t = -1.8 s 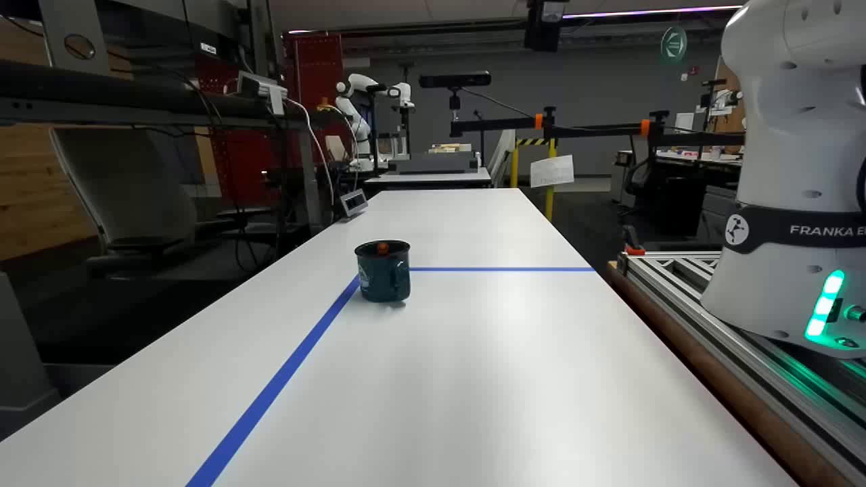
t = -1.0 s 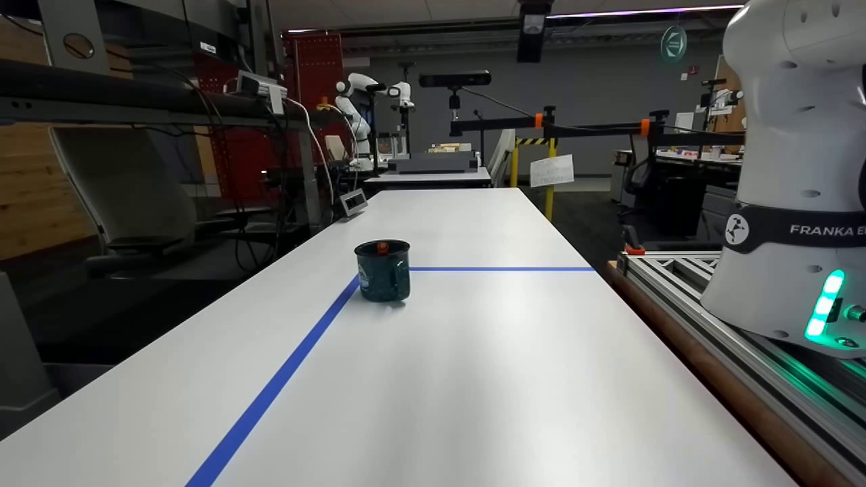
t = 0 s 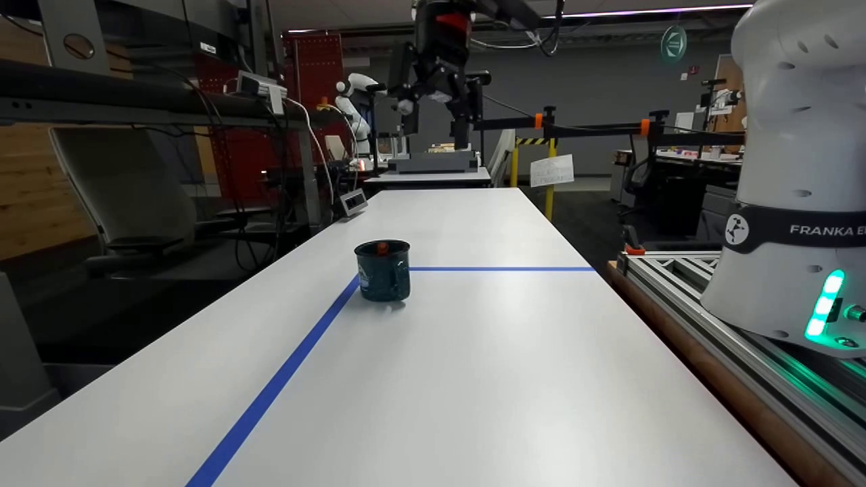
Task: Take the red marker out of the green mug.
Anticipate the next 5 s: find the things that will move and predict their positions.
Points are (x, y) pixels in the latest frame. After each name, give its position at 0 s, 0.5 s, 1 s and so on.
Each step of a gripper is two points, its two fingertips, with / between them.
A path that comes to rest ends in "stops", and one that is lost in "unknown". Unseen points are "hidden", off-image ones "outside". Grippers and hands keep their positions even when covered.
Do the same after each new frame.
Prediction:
gripper: (460, 150)/(414, 137) (424, 166)/(370, 152) (414, 187)/(363, 181) (413, 209)/(363, 207) (414, 212)/(364, 210) (411, 221)/(364, 220) (394, 233)/(363, 232) (391, 241)/(361, 241) (395, 244)/(366, 245) (399, 247)/(372, 249) (394, 254)/(370, 256)

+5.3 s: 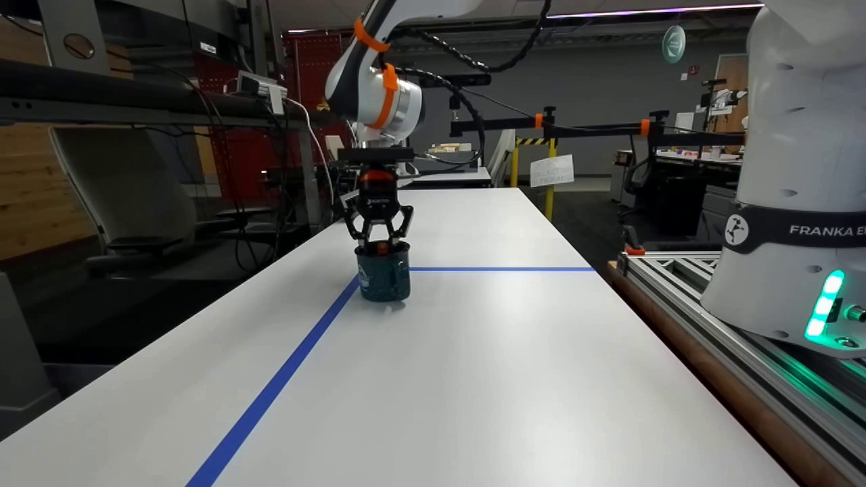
red marker: (384, 265) (379, 263) (380, 236) (393, 211) (416, 232) (432, 253) (442, 271) (433, 276) (424, 282) (417, 284) (410, 284)
gripper: (392, 258)/(370, 260) (385, 262)/(375, 262) (388, 233)/(378, 234) (400, 211)/(390, 211) (427, 239)/(418, 240) (449, 263)/(439, 264) (452, 279)/(443, 279) (450, 283)/(436, 283) (462, 272)/(423, 274) (469, 239)/(424, 245) (448, 206)/(408, 212)

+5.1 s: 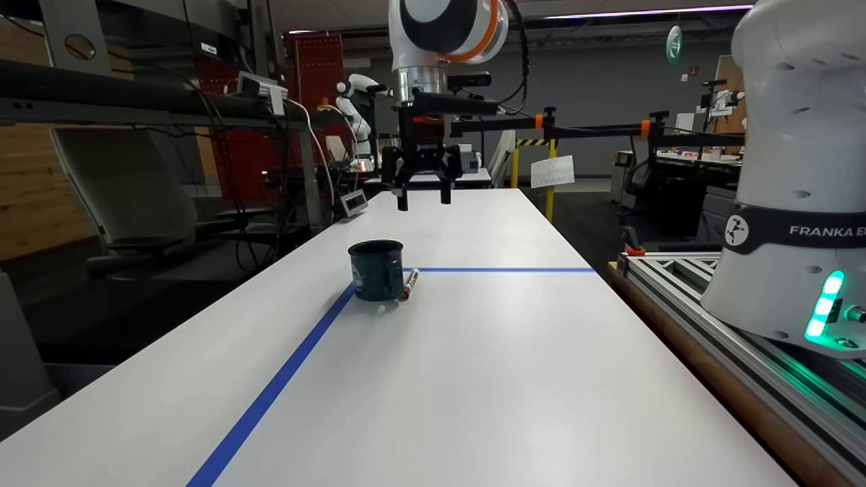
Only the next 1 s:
gripper: (444, 203)/(405, 210) (435, 198)/(409, 209) (427, 185)/(418, 196)

